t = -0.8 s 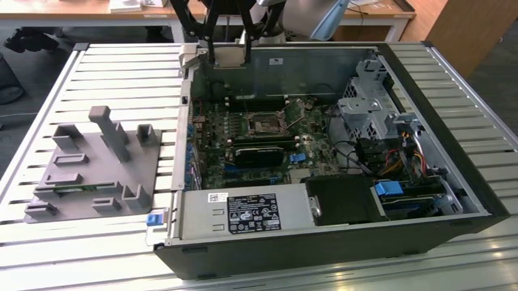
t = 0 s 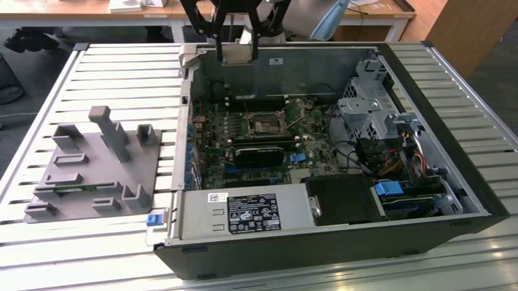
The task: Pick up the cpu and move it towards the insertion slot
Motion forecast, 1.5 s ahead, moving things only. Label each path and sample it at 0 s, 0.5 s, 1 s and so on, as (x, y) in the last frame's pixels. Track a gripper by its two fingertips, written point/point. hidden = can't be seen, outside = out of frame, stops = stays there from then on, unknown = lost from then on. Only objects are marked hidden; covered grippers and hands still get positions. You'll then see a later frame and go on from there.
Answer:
silver CPU chip: (237, 53) (242, 50) (247, 47) (253, 44)
gripper: (252, 56)/(223, 57) (256, 53)/(228, 54) (262, 50)/(234, 51) (266, 46)/(239, 47)

